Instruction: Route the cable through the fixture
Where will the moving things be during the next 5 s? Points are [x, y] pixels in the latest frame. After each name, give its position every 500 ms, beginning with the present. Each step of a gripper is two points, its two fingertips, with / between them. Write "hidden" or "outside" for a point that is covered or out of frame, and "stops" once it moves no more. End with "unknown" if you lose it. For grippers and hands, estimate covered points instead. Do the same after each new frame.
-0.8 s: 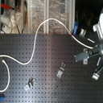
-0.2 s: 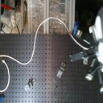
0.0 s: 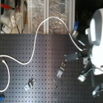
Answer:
white cable: [35, 43] [35, 43] [35, 43] [35, 43] [35, 43] [35, 43] [35, 42] stops
robot's right gripper: [85, 52]/[85, 51] [81, 54]/[81, 53] [86, 56]/[86, 55] [81, 57]/[82, 56] [79, 58]/[79, 57] [79, 58]/[79, 58] [78, 56]/[78, 56] [77, 56]/[78, 55] [77, 55]/[78, 55] [77, 53]/[78, 53] [78, 53]/[79, 52]

